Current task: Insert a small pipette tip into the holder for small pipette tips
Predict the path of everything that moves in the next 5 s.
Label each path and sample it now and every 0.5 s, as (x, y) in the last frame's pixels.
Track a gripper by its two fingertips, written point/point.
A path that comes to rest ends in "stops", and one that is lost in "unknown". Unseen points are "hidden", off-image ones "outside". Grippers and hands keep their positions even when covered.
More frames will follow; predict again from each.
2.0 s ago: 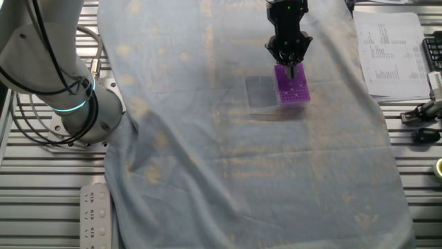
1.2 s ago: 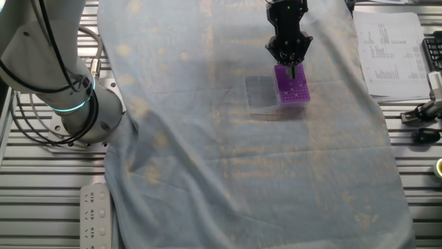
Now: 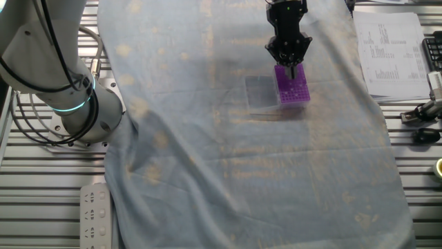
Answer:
small clear pipette tip: (290, 79) (289, 78) (288, 77) (286, 73) (285, 71) stops
gripper: (292, 78)/(293, 77) (291, 77)/(292, 77) (291, 76)/(292, 76) (288, 71)/(289, 71) (287, 70)/(288, 70) (287, 70)/(288, 70) (287, 71)/(288, 71) (286, 70)/(287, 70) stops

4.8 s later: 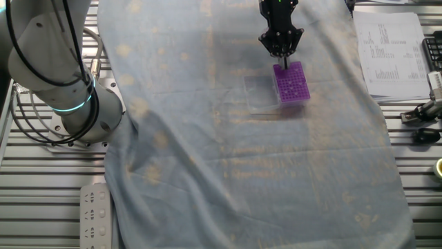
gripper: (286, 68)/(287, 68) (283, 68)/(289, 67) (283, 66)/(290, 65) (284, 69)/(288, 68) (285, 70)/(285, 70) (283, 70)/(283, 70) (282, 70)/(282, 70) (281, 70)/(281, 70) (280, 71)/(280, 71) (280, 77)/(280, 77) (283, 87)/(283, 87)

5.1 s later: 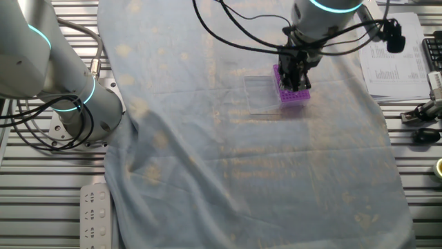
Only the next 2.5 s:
gripper: (283, 87)/(283, 87) (278, 94)/(278, 94) stops

